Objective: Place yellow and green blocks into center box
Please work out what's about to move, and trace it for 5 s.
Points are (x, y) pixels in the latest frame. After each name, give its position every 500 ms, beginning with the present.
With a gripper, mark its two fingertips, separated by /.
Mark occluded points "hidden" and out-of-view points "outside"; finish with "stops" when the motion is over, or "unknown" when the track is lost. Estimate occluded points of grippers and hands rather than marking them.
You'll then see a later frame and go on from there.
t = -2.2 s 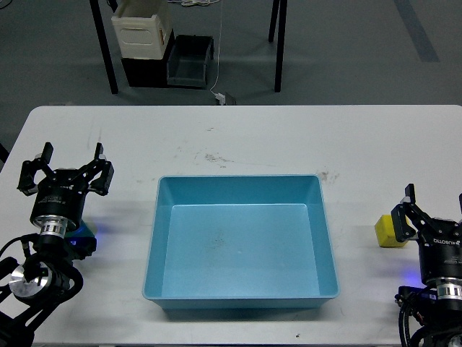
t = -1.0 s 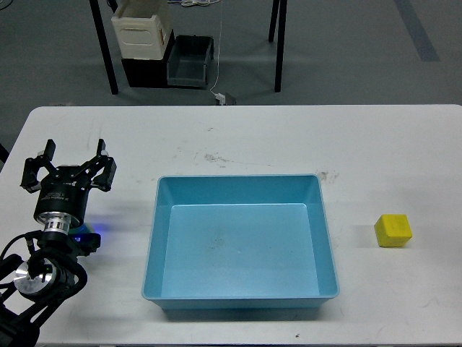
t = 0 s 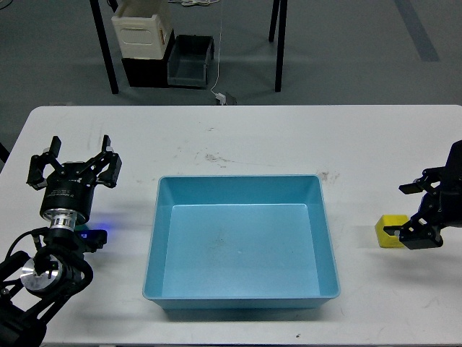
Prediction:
yellow block: (393, 231) (393, 231) (393, 232) (392, 235) (342, 208) (281, 189) (264, 223) (251, 238) (238, 250) stops
robot's left gripper: (64, 138)/(109, 138) (68, 140)/(113, 139) (68, 139)/(114, 139) (69, 139)/(114, 139) (66, 138)/(112, 138) (65, 138)/(111, 138) (60, 135)/(106, 134) (47, 130)/(95, 132) outside/(52, 101) (87, 89)/(73, 103) (121, 202)/(97, 178)
robot's right gripper: (388, 231)/(402, 193) (384, 241)/(398, 204) (386, 246)/(398, 217) (384, 240)/(387, 233) (358, 162)/(359, 158) (272, 191)/(273, 187) (252, 239)/(253, 229) (238, 243)/(250, 206) (204, 173)/(224, 139) (297, 94)/(307, 98) (428, 91)/(408, 121)

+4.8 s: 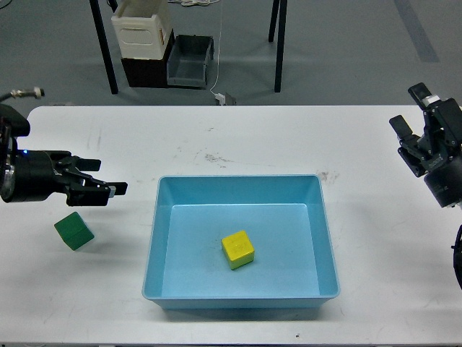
green block: (74, 231) (74, 231) (74, 231) (74, 231) (74, 232) (100, 123) (235, 141) (245, 215) (232, 218) (228, 214) (231, 212)
robot's left gripper: (120, 167)/(93, 149) (104, 223)/(82, 193) (85, 232)/(63, 203) (84, 233)/(65, 212) (82, 228)/(73, 219) (102, 103)/(91, 98) (250, 120)/(242, 106) (261, 224)/(259, 206) (239, 235)/(233, 201) (238, 226)/(229, 187) (245, 213)/(240, 192)
robot's right gripper: (407, 87)/(388, 115) (432, 102)/(412, 131) (430, 112)/(411, 141) (430, 118)/(412, 147) (430, 120)/(412, 149) (428, 121)/(409, 150) (424, 124)/(406, 153) (418, 125)/(399, 154) stops

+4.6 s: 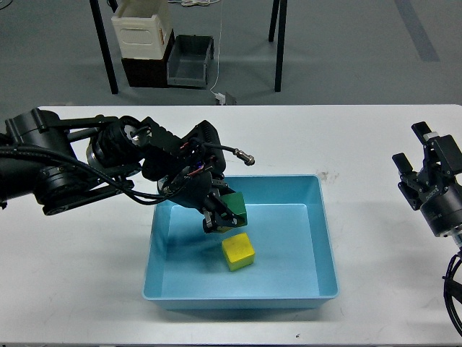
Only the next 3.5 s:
green block: (231, 212) (231, 212) (232, 211) (236, 212) (243, 218) stops
robot's left gripper: (242, 222)/(232, 184) (245, 219)/(237, 189) (243, 218)/(236, 191) (246, 219)/(236, 184) (257, 190)/(239, 158) (196, 21)/(194, 49) (68, 10)/(108, 53) (52, 131)/(101, 144)
robot's right gripper: (418, 125)/(399, 153) (418, 124)/(399, 153) (417, 125)/(398, 154) (417, 125)/(398, 154) (411, 120)/(390, 149) (374, 66)/(335, 100) (397, 80)/(345, 107) (436, 132)/(381, 144)

